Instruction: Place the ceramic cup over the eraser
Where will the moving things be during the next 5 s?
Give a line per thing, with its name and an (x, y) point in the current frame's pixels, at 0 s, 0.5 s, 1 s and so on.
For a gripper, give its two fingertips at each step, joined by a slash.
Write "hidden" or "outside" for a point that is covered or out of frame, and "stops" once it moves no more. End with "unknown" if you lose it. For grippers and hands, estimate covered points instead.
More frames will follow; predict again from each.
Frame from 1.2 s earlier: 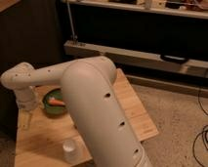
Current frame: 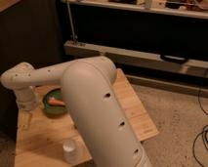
robot's right gripper: (25, 129)/(38, 109) (25, 129)/(38, 109) (42, 118)/(55, 101) (51, 112)/(63, 96) (51, 111)/(64, 95) (48, 112)/(64, 93) (49, 123)/(66, 103) (49, 125)/(67, 106) (49, 128)/(67, 108) (50, 148)/(70, 122) (57, 159)/(76, 133)

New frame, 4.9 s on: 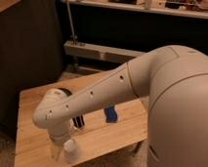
white ceramic cup: (72, 151) (72, 151) (71, 151) (71, 150) (69, 142) (70, 122) (72, 110) (74, 100) (76, 99) (77, 109) (76, 116)
robot's right gripper: (56, 157)/(75, 132) (59, 161)/(77, 136) (60, 158)/(77, 134) (63, 152)/(72, 139) (62, 139)/(64, 137) (64, 116)/(65, 115) (72, 89)/(73, 88) (72, 83)/(73, 82) (75, 92)/(77, 91) (77, 102)/(78, 101) (74, 108)/(75, 106)

